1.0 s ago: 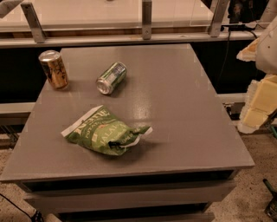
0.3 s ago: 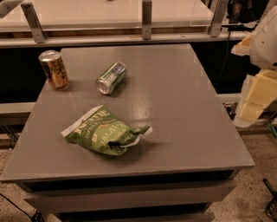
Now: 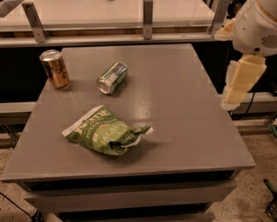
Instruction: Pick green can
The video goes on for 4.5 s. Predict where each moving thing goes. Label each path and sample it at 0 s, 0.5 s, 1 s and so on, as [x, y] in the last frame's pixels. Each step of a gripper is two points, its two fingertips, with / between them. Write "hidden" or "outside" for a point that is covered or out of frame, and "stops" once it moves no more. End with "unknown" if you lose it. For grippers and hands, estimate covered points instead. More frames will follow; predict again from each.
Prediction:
robot gripper: [215, 37]/[228, 108] [174, 18]/[194, 85] [129, 11]/[154, 72] [125, 14]/[152, 72] [115, 26]/[150, 75] [106, 40]/[147, 79] [99, 53]/[142, 85] [100, 67]/[127, 86] [97, 73]/[116, 87] [100, 67]/[117, 83]

